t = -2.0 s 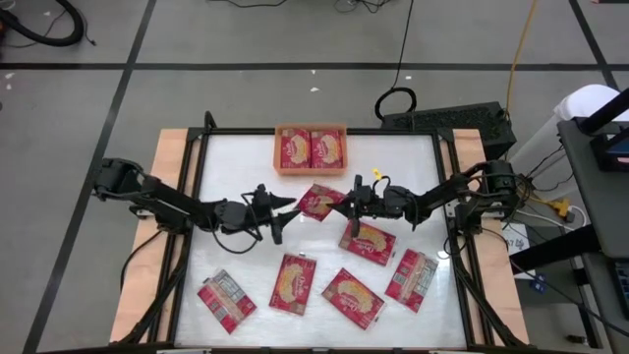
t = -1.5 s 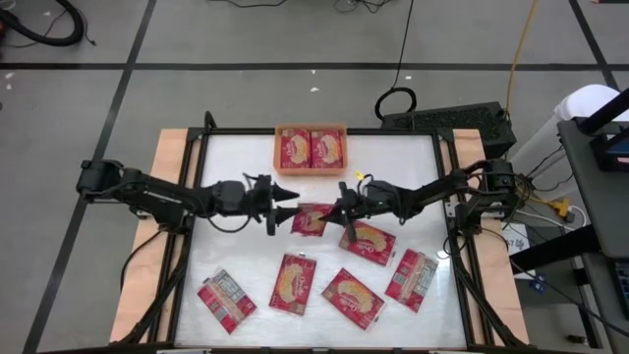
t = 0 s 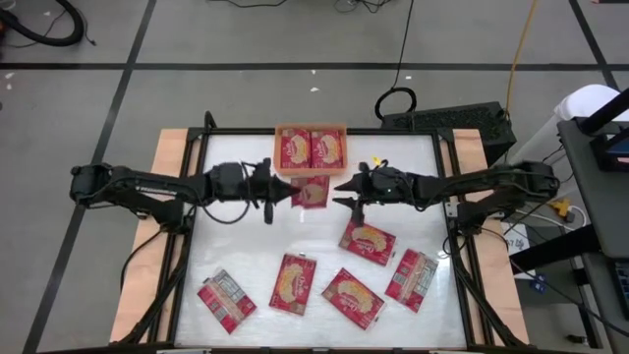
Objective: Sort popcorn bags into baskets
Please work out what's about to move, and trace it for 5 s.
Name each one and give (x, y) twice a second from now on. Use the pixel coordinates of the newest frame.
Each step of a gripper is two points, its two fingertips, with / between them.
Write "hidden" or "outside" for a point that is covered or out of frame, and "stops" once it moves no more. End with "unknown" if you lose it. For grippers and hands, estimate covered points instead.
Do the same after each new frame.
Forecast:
red popcorn bag: (310, 191) (305, 175) (301, 158) (298, 148) stops
robot's left gripper: (300, 189)/(300, 190) (285, 143)/(285, 144) (289, 142)/(289, 143) (289, 147)/(289, 148) (283, 141)/(286, 145) (275, 130)/(288, 141) (303, 165)/(310, 174) (309, 198)/(313, 207) (309, 210)/(312, 222) (307, 214)/(310, 223) (311, 216)/(315, 227)
robot's right gripper: (333, 198)/(335, 189) (345, 211)/(346, 200) (353, 217)/(353, 206) (353, 217)/(353, 206) (353, 217)/(353, 206) (354, 219)/(354, 209) (359, 226)/(362, 217) (351, 225)/(352, 216) (353, 229)/(353, 216) (352, 222)/(352, 222) (350, 217)/(350, 217)

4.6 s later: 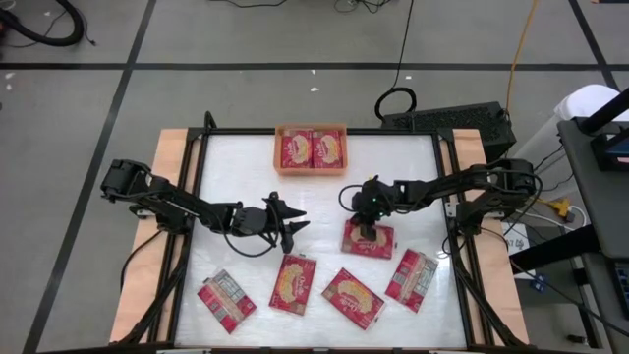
red popcorn bag: (368, 239) (367, 238) (369, 239) (372, 241) (373, 243) (371, 243) (362, 224) (352, 201) (340, 166) (329, 140) (328, 140)
robot's left gripper: (307, 214)/(310, 222) (315, 219)/(320, 230) (352, 252)/(352, 262) (345, 237)/(346, 242) (358, 245)/(358, 250) (354, 239)/(354, 243) (350, 237)/(350, 242) (316, 193)/(318, 197) (303, 197)/(305, 204) (302, 202)/(306, 215) (303, 214)/(305, 224)
robot's right gripper: (349, 221)/(349, 221) (355, 218)/(355, 217) (367, 222)/(369, 214) (361, 226)/(364, 217) (372, 220)/(378, 211) (368, 231)/(372, 224) (361, 225)/(362, 225) (348, 185)/(348, 185) (352, 158)/(352, 157) (332, 117)/(333, 116) (324, 118)/(325, 118)

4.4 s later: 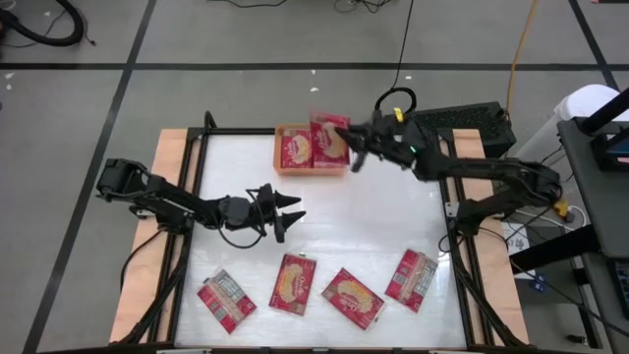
red popcorn bag: (293, 284) (293, 284) (293, 284) (293, 284) (293, 284) (293, 284) (293, 284) (293, 284) (293, 284) (296, 284) (306, 280)
robot's left gripper: (302, 200)/(306, 213) (303, 213)/(305, 223) (302, 215)/(304, 225) (302, 217)/(304, 227) (302, 219)/(304, 229) (299, 224)/(301, 233) (287, 240)/(291, 256) (273, 270)/(278, 283) (271, 295)/(279, 305) (274, 298)/(278, 304) (286, 282)/(286, 283)
robot's right gripper: (338, 124)/(339, 123) (324, 115)/(325, 114) (326, 123)/(326, 123) (327, 129)/(329, 128) (331, 132)/(338, 127) (333, 155)/(340, 146) (352, 224)/(352, 212) (359, 236)/(358, 223) (358, 234)/(358, 220) (358, 233)/(357, 219) (342, 235)/(342, 221)

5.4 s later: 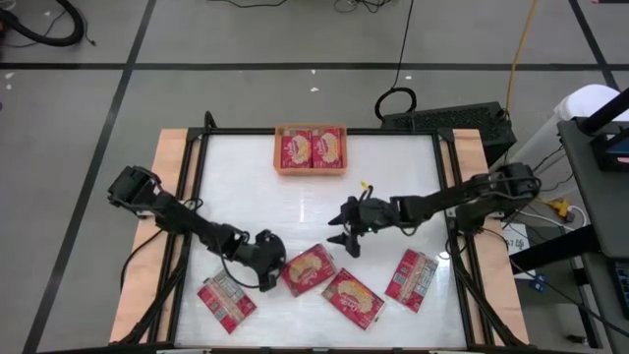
red popcorn bag: (308, 269) (312, 261) (314, 250) (316, 231) (325, 199) (335, 175) (333, 175) (328, 178) (327, 178) (312, 156) (301, 143)
robot's left gripper: (285, 266)/(285, 266) (290, 253)/(290, 253) (294, 242)/(294, 242) (290, 215)/(291, 218) (289, 206)/(293, 214) (315, 202)/(319, 213) (324, 178)/(330, 200) (329, 179)/(332, 193) (330, 184)/(330, 186) (319, 177)/(319, 178) (292, 142)/(293, 143)
robot's right gripper: (327, 238)/(329, 224) (323, 235)/(327, 221) (321, 248)/(321, 237) (325, 230)/(325, 229) (340, 197)/(340, 196) (348, 177)/(348, 177) (352, 175)/(352, 174) (344, 182)/(344, 181) (344, 181)/(344, 180) (351, 184)/(353, 175) (352, 192)/(354, 183)

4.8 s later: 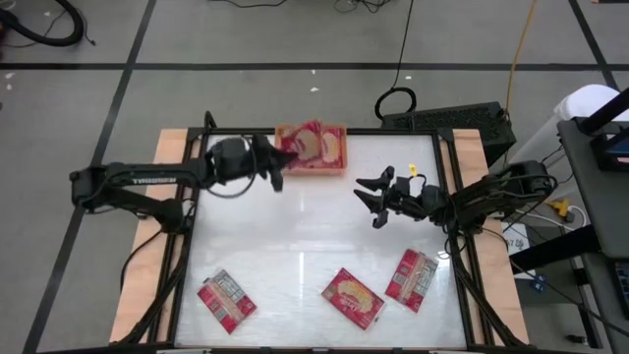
red popcorn bag: (353, 298) (353, 298) (353, 298) (353, 298) (353, 298) (353, 298) (353, 298) (353, 298) (353, 298) (351, 288) (345, 267)
robot's left gripper: (297, 154)/(298, 154) (290, 143)/(291, 143) (287, 149)/(288, 150) (281, 145)/(285, 149) (275, 139)/(285, 145) (295, 150)/(302, 157) (313, 223)/(314, 233) (324, 268)/(322, 290) (326, 283)/(323, 297) (330, 266)/(330, 267) (329, 248)/(329, 248)
robot's right gripper: (354, 189)/(356, 181) (351, 194)/(353, 185) (351, 194)/(353, 185) (351, 194)/(353, 185) (351, 193)/(353, 185) (348, 201)/(350, 193) (344, 248)/(345, 239) (345, 252)/(344, 243) (346, 252)/(345, 243) stops

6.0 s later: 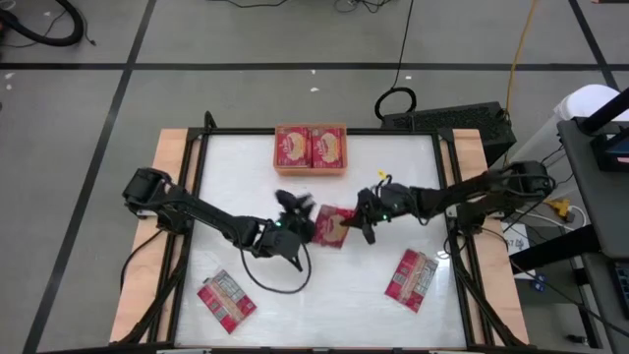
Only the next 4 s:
red popcorn bag: (332, 226) (327, 178) (325, 141) (326, 137) (327, 140) (329, 143) stops
robot's left gripper: (314, 195)/(317, 202) (277, 186)/(289, 199) (291, 213)/(296, 221) (293, 219)/(297, 225) (295, 218)/(299, 225) (295, 219)/(300, 225) (293, 224)/(297, 231) (284, 238)/(288, 245) (284, 238)/(288, 245)
robot's right gripper: (339, 223)/(339, 222) (334, 179)/(334, 178) (333, 132)/(333, 131) (336, 131)/(336, 130) (338, 138)/(338, 137) (335, 138)/(337, 134) (333, 126)/(336, 119) (327, 139)/(330, 133) (324, 142)/(326, 139)

